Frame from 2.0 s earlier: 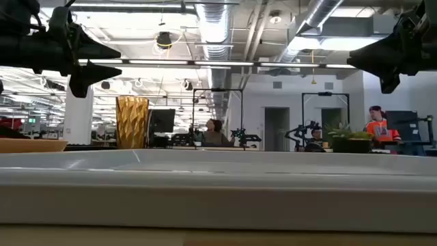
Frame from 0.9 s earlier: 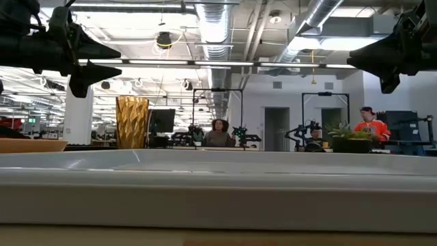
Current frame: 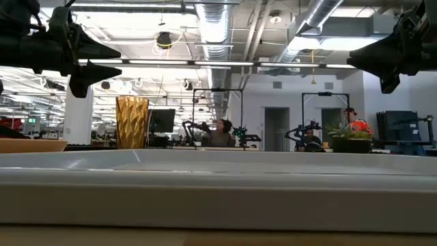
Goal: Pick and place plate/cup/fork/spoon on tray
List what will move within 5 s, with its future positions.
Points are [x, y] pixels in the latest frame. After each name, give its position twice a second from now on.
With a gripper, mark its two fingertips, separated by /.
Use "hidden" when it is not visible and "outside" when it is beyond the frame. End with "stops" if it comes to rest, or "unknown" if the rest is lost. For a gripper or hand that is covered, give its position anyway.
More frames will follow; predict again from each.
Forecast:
robot's left gripper: [121, 71]/[120, 56] [120, 74]/[122, 57] [119, 77]/[121, 59] [116, 29]/[109, 6] outside outside [143, 15]/outside [112, 51]/[128, 44] [116, 77]/[135, 75] [117, 81]/[134, 80] [119, 89]/[136, 87]
robot's right gripper: [350, 56]/[347, 63] [350, 56]/[347, 63] [348, 54]/[346, 66] [345, 38]/[345, 50] [348, 6]/[347, 31] [312, 16]/[323, 32] [268, 59]/[281, 74] [218, 57]/[230, 76] [234, 45]/[245, 63] [234, 49]/[245, 67] [234, 49]/[245, 67]

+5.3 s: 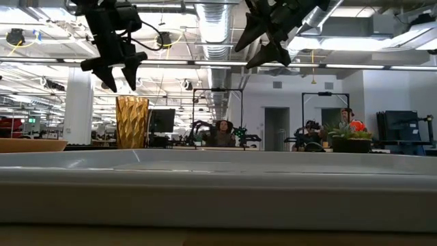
amber faceted cup: [132, 124] [132, 124] [132, 124] [133, 123] [143, 116] [158, 105] [174, 93] [182, 87] [188, 83] [190, 79] [188, 76]
robot's left gripper: [117, 92]/[133, 91] [113, 103]/[128, 101] [116, 102]/[125, 102] [119, 102]/[121, 102] [132, 94]/[132, 94] [145, 82]/[145, 82] [162, 68]/[162, 68] [166, 64]/[166, 64] [176, 56]/[176, 56] [184, 49]/[184, 49] [192, 37]/[192, 37]
robot's right gripper: [234, 50]/[245, 67] [234, 49]/[245, 66] [233, 46]/[244, 64] [233, 45]/[244, 64] [231, 46]/[242, 63] [222, 24]/[233, 40] [200, 27]/[213, 42] [187, 41]/[201, 53] [191, 48]/[204, 58] [196, 53]/[209, 63] [206, 62]/[206, 63]

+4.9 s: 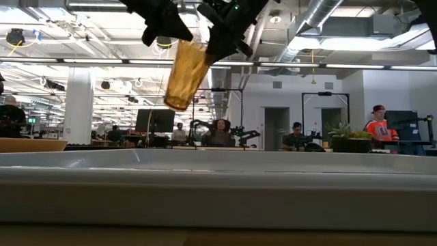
amber faceted cup: [186, 75] [193, 79] [225, 69] [293, 64] [355, 96] [364, 114] stops
robot's left gripper: [191, 39]/[191, 39] [186, 32]/[186, 31] [152, 39]/[158, 32] [151, 41]/[158, 33] [152, 41]/[158, 33] [151, 41]/[158, 33] [151, 42]/[158, 34] [150, 43]/[155, 34] [107, 62]/[109, 52] [55, 114]/[54, 107] [26, 142]/[19, 137]
robot's right gripper: [204, 60]/[207, 63] [211, 67]/[211, 67] [236, 59]/[236, 59] [297, 44]/[297, 45] [358, 81]/[358, 81] [365, 95]/[365, 95] [362, 96]/[363, 97] [354, 90]/[360, 95] [336, 44]/[343, 58] [341, 13]/[345, 34] [342, 12]/[345, 33]

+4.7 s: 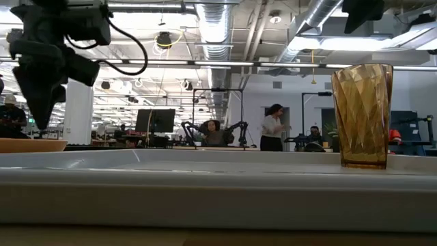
amber faceted cup: [363, 115] [363, 115] [363, 115] [363, 115] [376, 116] [404, 116] [419, 117] stops
orange plate: [24, 148] [29, 149] [30, 149] [35, 140] [48, 138] [70, 127] [122, 74] [174, 52] [190, 45] [217, 36] [285, 19]
light grey tray: [218, 189] [218, 189] [218, 189] [219, 189] [237, 188] [281, 186] [307, 185] stops
robot's left gripper: [44, 126]/[42, 120] [28, 148]/[24, 145] [28, 153]/[24, 150] [33, 163]/[25, 160] [26, 159]/[26, 159] [35, 129]/[35, 129] [101, 67]/[101, 67] [130, 61]/[130, 61] [146, 51]/[146, 51] [152, 44]/[153, 43] [160, 22]/outside
robot's right gripper: [342, 12]/[346, 33] [342, 12]/[345, 33] [343, 12]/[345, 33] [342, 11]/[344, 33] [341, 10]/[342, 32] [325, 11]/[330, 31] [267, 19]/[274, 38] [235, 19]/[246, 37] [238, 25]/[249, 42] [246, 36]/[246, 37] [307, 26]/[307, 26]

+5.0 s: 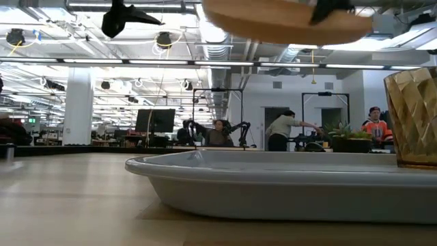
orange plate: [285, 19] [339, 55] [393, 92] [406, 107] [409, 118] [410, 120] [408, 143] [406, 158] stops
robot's left gripper: [160, 22]/outside [155, 21]/outside [153, 26]/[161, 5] [152, 27]/[160, 6] [151, 29]/[160, 8] [151, 29]/[159, 9] [151, 29]/[159, 9] [151, 29]/[159, 9] [154, 41]/[164, 23] [152, 46]/[163, 29] [149, 70]/[162, 58]
robot's right gripper: [307, 26]/[307, 26] [337, 52]/[337, 52] [350, 86]/[350, 86] [368, 110]/[367, 110] [366, 115]/[359, 118] [361, 116]/[354, 119] [363, 115]/[345, 122] [351, 117]/[333, 123] [264, 76]/[263, 83] [246, 105]/[257, 110] [248, 116]/[261, 119]

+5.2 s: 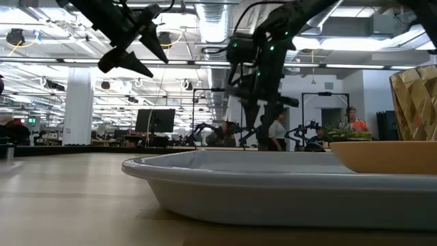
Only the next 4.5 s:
fork with peach handle: hidden hidden hidden hidden [268, 97] [286, 96] [301, 137] [300, 144] [296, 164] [299, 169]
robot's left gripper: [154, 75]/[167, 63] [155, 75]/[168, 63] [155, 76]/[168, 64] [156, 77]/[168, 65] [163, 68]/[173, 53] stops
robot's right gripper: [247, 130]/[261, 132] [235, 159]/[250, 160] [242, 164]/[245, 164] [250, 138]/[253, 139] [262, 88]/[267, 89] [287, 83]/[296, 86] [285, 133]/[299, 138] [286, 144]/[302, 148] [284, 166]/[299, 170] [276, 164]/[315, 174]

